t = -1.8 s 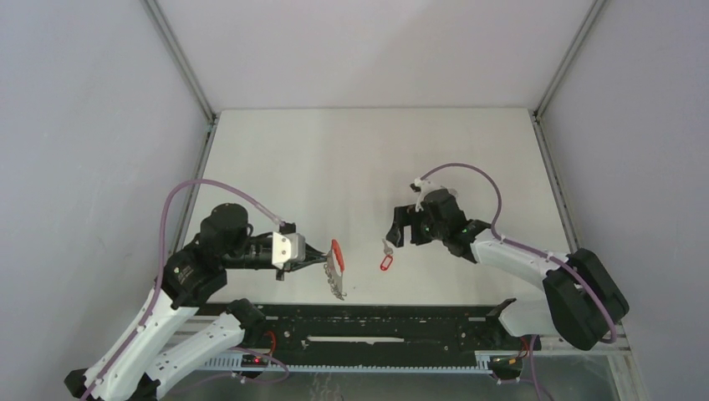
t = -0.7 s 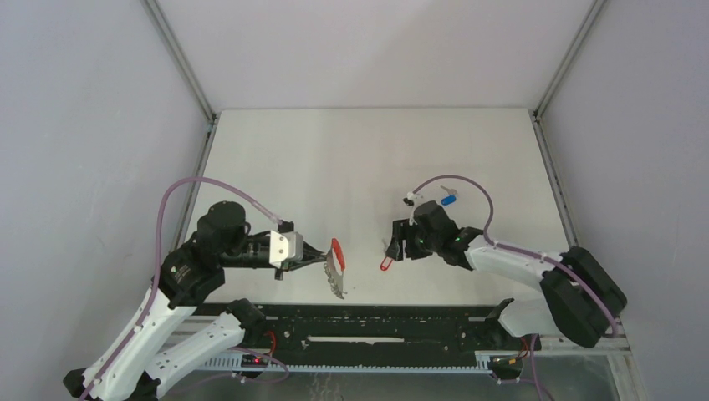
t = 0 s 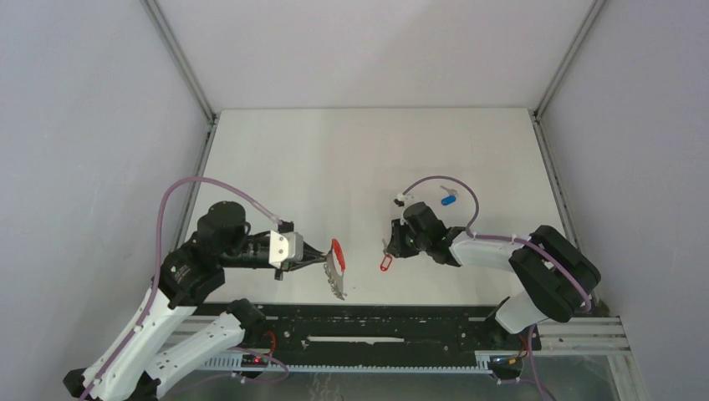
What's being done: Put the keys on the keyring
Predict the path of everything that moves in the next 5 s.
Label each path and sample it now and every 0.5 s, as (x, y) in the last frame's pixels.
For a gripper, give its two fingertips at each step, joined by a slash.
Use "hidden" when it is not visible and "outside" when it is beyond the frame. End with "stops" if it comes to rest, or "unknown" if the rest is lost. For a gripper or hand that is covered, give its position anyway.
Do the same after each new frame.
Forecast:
metal keyring holder with red grip: (336, 268) (336, 268) (336, 268) (339, 271) (343, 274) (343, 278) (342, 285) (340, 290) stops
key with red tag: (385, 256) (384, 256) (384, 256) (381, 256) (377, 256) (370, 262) (361, 272) (353, 280) stops
robot's left gripper: (330, 258)/(330, 258) (330, 258)/(330, 258) (330, 258)/(330, 258) (330, 259)/(330, 259) (336, 261)/(336, 261) (335, 269)/(335, 269) (334, 275)/(334, 275) (340, 275)/(340, 275) stops
robot's right gripper: (388, 250)/(392, 249) (387, 250)/(391, 249) (389, 252)/(390, 252) (383, 245)/(383, 245) (376, 252)/(376, 252) (365, 260)/(365, 260) (355, 279)/(355, 279) (345, 274)/(345, 274) (344, 253)/(344, 253) (344, 270)/(344, 270) (342, 274)/(342, 274)

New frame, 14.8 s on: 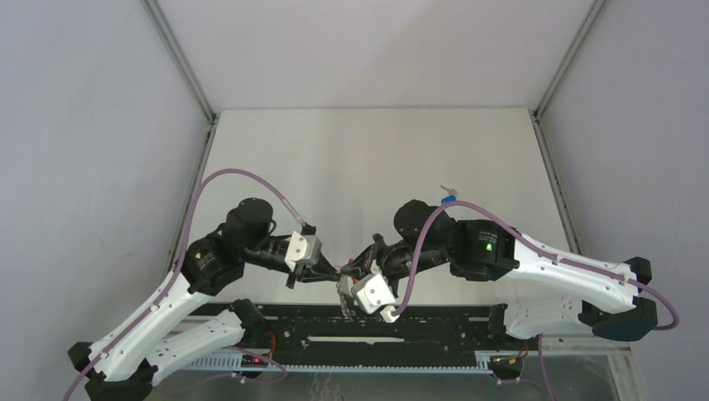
key with red tag: (342, 269) (347, 273) (351, 276) (351, 276) (347, 264) (357, 239) (357, 260) (365, 244) (361, 262) (358, 277) (355, 284)
robot's right gripper: (342, 272)/(342, 272) (347, 271)/(347, 271) (347, 272)/(347, 272) (345, 272)/(345, 272) (340, 267)/(340, 267) (354, 234)/(354, 234) (354, 257)/(354, 257) (364, 223)/(364, 223) (359, 253)/(359, 253) (356, 276)/(356, 276) (349, 277)/(349, 277)

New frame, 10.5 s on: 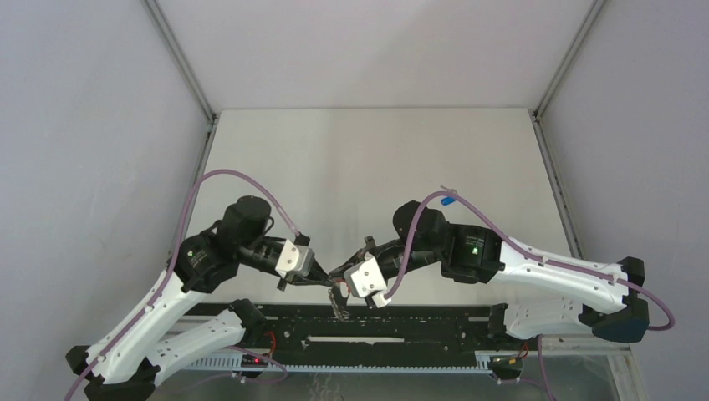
metal keyring holder with red grip: (340, 294) (342, 290) (346, 285) (352, 278) (358, 272) (361, 269) (361, 267) (361, 266) (361, 258) (361, 248) (362, 250)
key with red tag: (340, 282) (336, 275) (339, 266) (343, 258) (347, 249) (347, 245) (346, 243) (345, 243) (345, 235) (345, 222) (340, 229)
robot's left gripper: (336, 284)/(336, 284) (335, 277)/(335, 277) (339, 269)/(339, 269) (345, 263)/(345, 263) (349, 257)/(349, 257) (349, 254)/(349, 254) (349, 252)/(349, 252) (349, 253)/(349, 253) (349, 251)/(349, 251) (345, 234)/(345, 234) (346, 235)/(346, 235)
robot's right gripper: (329, 277)/(329, 277) (326, 272)/(326, 272) (325, 263)/(324, 261) (328, 256)/(326, 252) (328, 250)/(323, 239) (326, 246)/(319, 229) (326, 244)/(318, 226) (322, 244)/(314, 226) (319, 231)/(313, 213) (348, 224)/(345, 209) (338, 243)/(334, 232)

